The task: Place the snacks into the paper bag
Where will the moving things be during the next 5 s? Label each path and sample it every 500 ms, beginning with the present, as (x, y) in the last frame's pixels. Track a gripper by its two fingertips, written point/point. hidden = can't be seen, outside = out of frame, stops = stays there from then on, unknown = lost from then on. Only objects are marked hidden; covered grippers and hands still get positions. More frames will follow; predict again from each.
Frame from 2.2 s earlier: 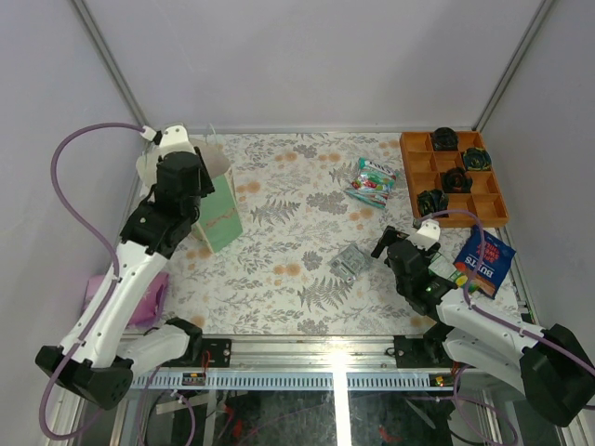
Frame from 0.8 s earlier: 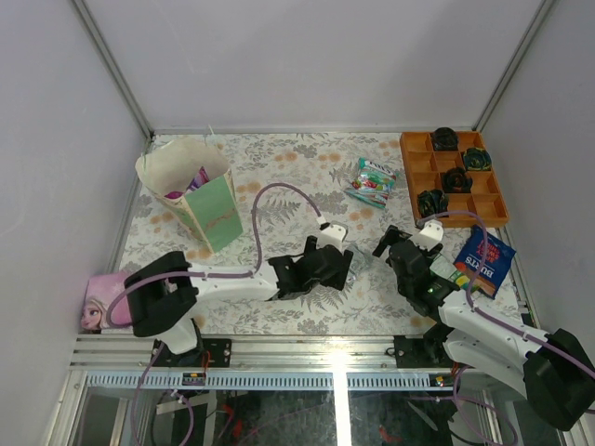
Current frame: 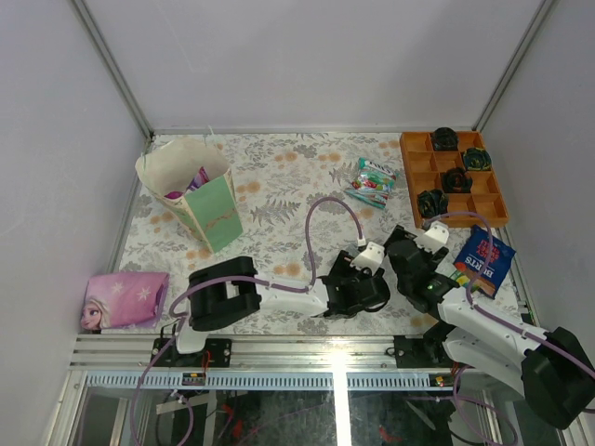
small silver snack packet: (350, 262) (349, 262) (348, 259) (345, 256) (345, 256) (345, 256) (345, 255) (344, 253) (340, 245) stops
green and yellow snack bag: (445, 276) (443, 277) (442, 278) (442, 278) (442, 278) (438, 279) (437, 280) stops
robot's left gripper: (340, 267)/(362, 276) (338, 266)/(358, 275) (345, 268)/(351, 270) (343, 269)/(344, 269) (335, 265)/(340, 267) (338, 265)/(349, 271) (343, 264)/(354, 271) (340, 255)/(352, 261) (341, 254)/(344, 255) (336, 253)/(336, 253) (342, 247)/(355, 253)
robot's right gripper: (391, 240)/(420, 253) (401, 239)/(428, 256) stops

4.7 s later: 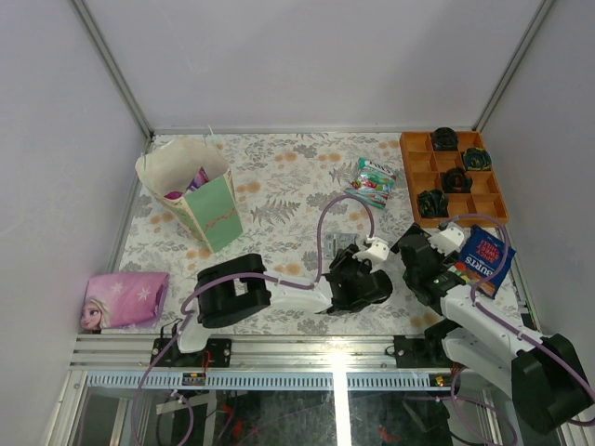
small silver snack packet: (340, 245) (340, 245) (340, 245) (340, 244) (338, 241) (328, 239) (302, 217) (281, 193) hidden hidden hidden
robot's left gripper: (337, 248)/(343, 251) (347, 248)/(360, 254) (348, 251)/(362, 257) (342, 243)/(356, 249) (341, 241)/(349, 244) (337, 244)/(338, 245) (320, 220)/(320, 220) (241, 179)/(242, 179) (193, 162)/(193, 161) (194, 166)/(199, 164) (188, 162)/(208, 151)

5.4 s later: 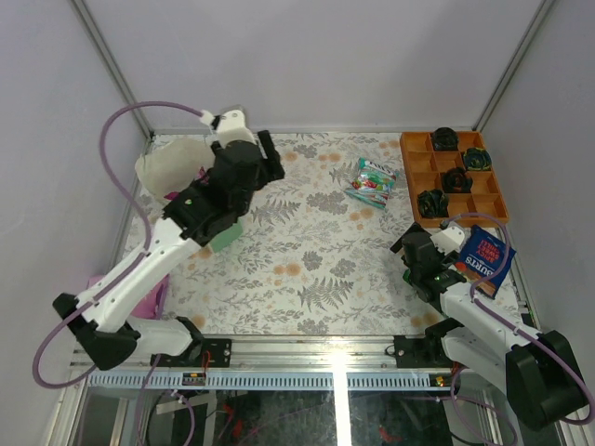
teal candy bag: (372, 183) (372, 183) (372, 183) (372, 183) (372, 183) (371, 183) (362, 182) (354, 181) (343, 192) (309, 171) (238, 158)
robot's left gripper: (250, 159)/(276, 153) (305, 185)/(332, 184) (320, 191)/(341, 187) (334, 191)/(352, 185) (338, 186)/(352, 178) (348, 182)/(355, 176) (350, 183)/(350, 183) (349, 173)/(350, 173) (344, 187)/(345, 187) (306, 164)/(306, 164) (223, 146)/(224, 145)

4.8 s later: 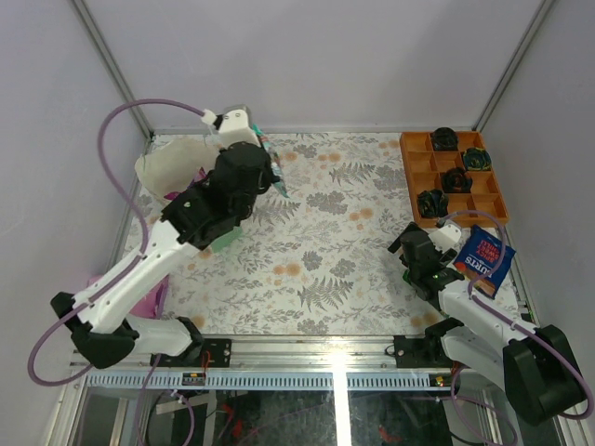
teal candy bag: (268, 161) (203, 155) (181, 161) hidden (178, 171) (178, 174) (177, 180) (171, 179) (171, 178) (173, 175) (186, 169)
robot's left gripper: (266, 154)/(266, 154) (198, 147)/(199, 147) (180, 156)/(181, 156) (179, 157)/(179, 157) (165, 151)/(166, 151) (162, 141)/(163, 140) (178, 169)/(179, 168) (181, 176)/(195, 164) (183, 176)/(196, 165) (192, 172)/(192, 171) (216, 163)/(217, 163)

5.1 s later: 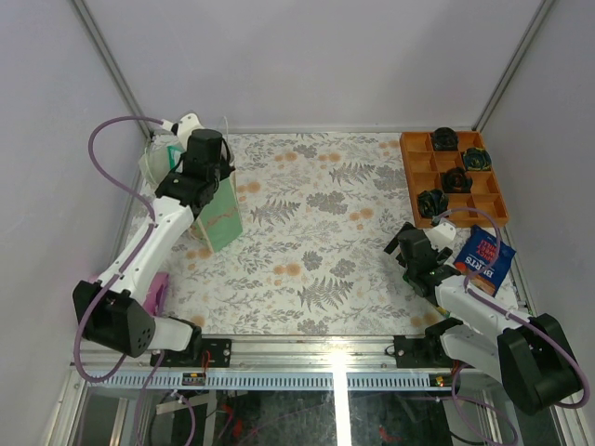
green and yellow snack bag: (431, 282) (431, 282) (431, 282) (431, 282) (431, 282) (431, 282) (431, 282) (431, 282) (431, 281) (427, 275) (415, 267)
robot's left gripper: (219, 162)/(220, 162) (214, 163)/(223, 157) (211, 149)/(228, 140) (264, 194)/(287, 189) (275, 224)/(301, 222) (274, 227)/(306, 225) (267, 228)/(297, 224) stops
robot's right gripper: (395, 242)/(421, 259) (395, 242)/(421, 259) (395, 242)/(421, 259) (397, 238)/(422, 255) (402, 237)/(428, 255) (421, 241)/(448, 263) (431, 264)/(454, 291) (438, 269)/(455, 299) (432, 268)/(451, 296) (423, 266)/(443, 289) (413, 264)/(430, 280)

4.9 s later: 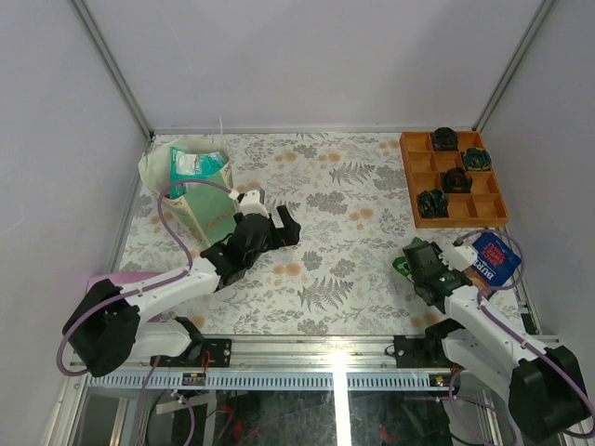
green and yellow snack bag: (420, 269) (390, 258) (365, 256) (364, 256) (363, 256) (363, 256) (355, 252) (352, 250) (361, 241) (358, 216) (337, 180)
robot's right gripper: (416, 265)/(433, 282) (384, 257)/(404, 268) (353, 253)/(377, 261) (373, 259)/(401, 270) (381, 263)/(407, 277) (373, 253)/(396, 268) (368, 252)/(383, 261) (374, 260)/(374, 260) (372, 244)/(372, 244) (364, 217)/(364, 217) (342, 177)/(342, 177)

